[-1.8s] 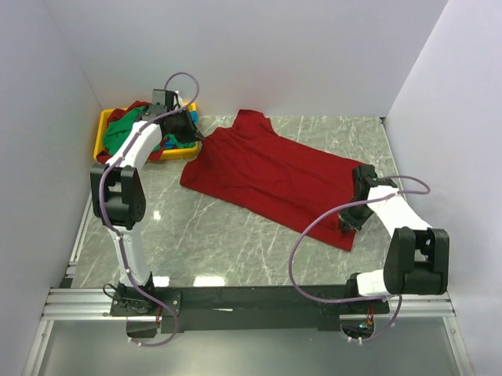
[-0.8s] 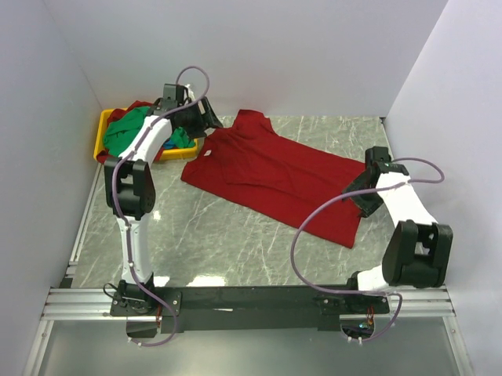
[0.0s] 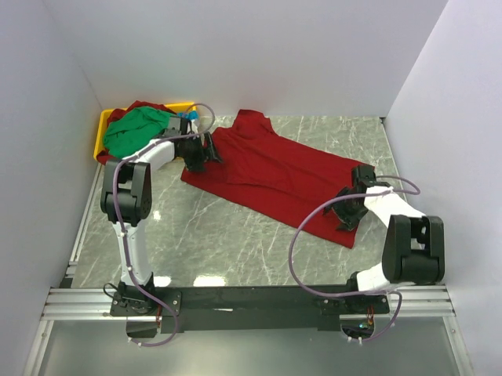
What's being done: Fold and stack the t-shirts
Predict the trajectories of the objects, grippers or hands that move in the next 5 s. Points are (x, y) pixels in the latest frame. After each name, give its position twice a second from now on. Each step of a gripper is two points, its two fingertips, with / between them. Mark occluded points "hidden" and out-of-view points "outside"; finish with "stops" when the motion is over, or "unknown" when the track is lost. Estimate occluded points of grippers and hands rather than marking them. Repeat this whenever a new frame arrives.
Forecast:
dark red t-shirt: (274, 176) (272, 179) (272, 186) (271, 190) stops
robot's left gripper: (206, 169)/(223, 161) (200, 189)/(219, 182) (194, 217)/(213, 210) (199, 215)/(217, 209) (217, 211)/(227, 209) (218, 216)/(227, 215) (224, 206)/(224, 206) (233, 191)/(233, 191) (238, 185)/(238, 185) (241, 185)/(241, 185) (242, 184)/(245, 184)
robot's right gripper: (323, 215)/(336, 228) (324, 217)/(337, 231) (335, 224)/(348, 239) (337, 200)/(351, 213) (326, 192)/(341, 202) (324, 194)/(339, 204) (323, 195)/(337, 204) (322, 196)/(337, 205) stops

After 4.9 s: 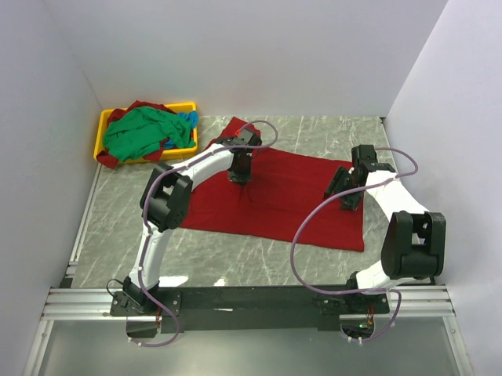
dark red t-shirt: (271, 190) (271, 190) (271, 190) (271, 190) (270, 197) (269, 209) (268, 219) stops
robot's left gripper: (242, 184)/(244, 184) (244, 179)/(254, 179) (220, 165)/(234, 160) (212, 187)/(226, 182) (211, 194)/(224, 189) (219, 215)/(234, 210) (208, 214)/(230, 208) (226, 157)/(246, 150) (216, 154)/(234, 146) (216, 146)/(233, 137) (217, 145)/(234, 136)
robot's right gripper: (323, 198)/(338, 208) (324, 197)/(339, 206) (320, 189)/(335, 196) (316, 196)/(330, 202) (319, 200)/(332, 206) (323, 214)/(336, 222) (329, 195)/(344, 203) (348, 169)/(363, 177) (357, 163)/(370, 172) (355, 167)/(367, 175) (354, 179)/(365, 186)

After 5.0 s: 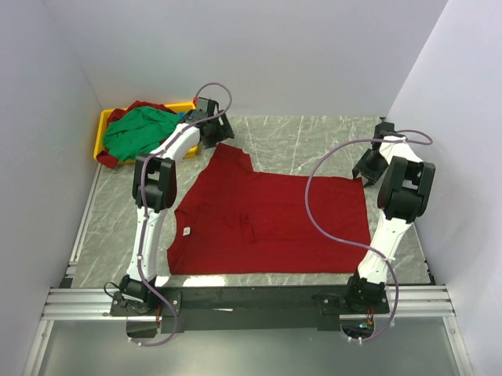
dark red t-shirt: (268, 219) (268, 219) (268, 219) (268, 219) (268, 219) (269, 217) (271, 213) (275, 204) (278, 208) (279, 215) (279, 218)
robot's left gripper: (217, 144)/(234, 136) (218, 138)/(234, 131) (216, 139)/(229, 133) (216, 142)/(227, 137) (224, 143)/(226, 142) (225, 143)/(225, 143) (216, 130)/(216, 130) (218, 119)/(218, 119) (218, 141)/(218, 141) (217, 171)/(217, 171) (210, 195)/(210, 195)
robot's right gripper: (355, 179)/(364, 186) (358, 181)/(361, 182) (358, 181)/(360, 182) (358, 181)/(360, 182) (358, 181)/(360, 182) (358, 181)/(359, 181) (361, 164)/(361, 165) (359, 157)/(360, 158) (358, 173)/(358, 173) (362, 182)/(362, 182) (364, 183)/(365, 183)

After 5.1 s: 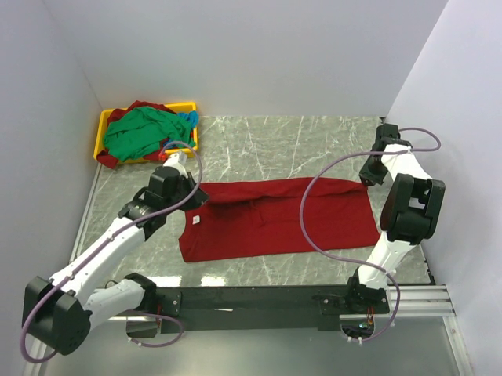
robot's left gripper: (208, 196)/(208, 196) (204, 199)/(204, 199) (201, 205)/(202, 205) (191, 211)/(210, 205) (216, 190)/(235, 184) (226, 197)/(243, 194) (230, 201)/(242, 199) (237, 202)/(237, 202) (244, 212)/(244, 212) (249, 228)/(255, 227) (245, 221)/(264, 217)
robot's right gripper: (364, 185)/(365, 185) (368, 188)/(368, 189) (370, 197)/(372, 198) (362, 183)/(379, 193) (333, 199)/(349, 207) (332, 202)/(347, 211) (332, 202)/(347, 211) (332, 204)/(347, 212) (332, 206)/(347, 215) stops

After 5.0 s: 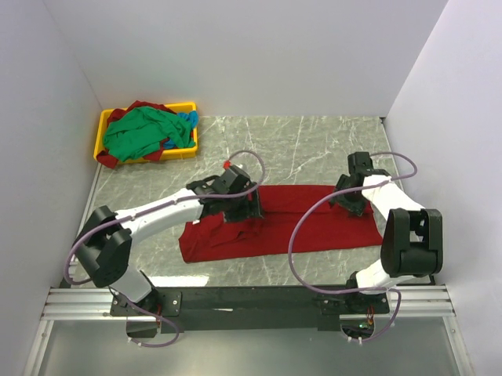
dark red t-shirt: (280, 221) (280, 221) (280, 219) (283, 215) (282, 214) (282, 214) (282, 213) (282, 208) (280, 200) (275, 200) (273, 201)
robot's left gripper: (243, 219)/(263, 215) (216, 229)/(235, 222) (212, 229)/(230, 221) (219, 212)/(238, 208) (217, 206)/(237, 203) (220, 199)/(241, 196) (221, 204)/(241, 199) (229, 189)/(248, 185) (232, 161)/(250, 158) (224, 157)/(243, 153) (221, 162)/(239, 156)
robot's right gripper: (331, 207)/(347, 215) (324, 198)/(340, 205) (321, 202)/(337, 209) (324, 214)/(340, 221) (327, 205)/(344, 213) (319, 195)/(334, 202) (316, 205)/(331, 212) (314, 209)/(328, 218) (299, 213)/(313, 221) (289, 222)/(305, 229) (295, 223)/(312, 227)

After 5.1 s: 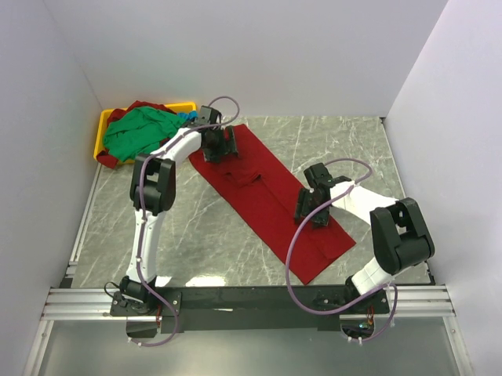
robot's left gripper: (221, 161)/(239, 156) (236, 153)/(252, 149) (233, 151)/(251, 147) (226, 156)/(246, 151) (231, 156)/(249, 152) (240, 147)/(257, 145) (243, 145)/(259, 144) (232, 138)/(251, 137) (209, 210)/(231, 210) (210, 223)/(231, 223) (218, 248)/(237, 249)
robot's right gripper: (295, 223)/(311, 228) (282, 230)/(298, 234) (277, 226)/(294, 230) (285, 244)/(302, 247) (278, 249)/(294, 252) (265, 246)/(281, 249) (257, 238)/(273, 239) (269, 239)/(286, 240) (291, 259)/(309, 262) (297, 266)/(307, 269) (300, 267)/(301, 267)

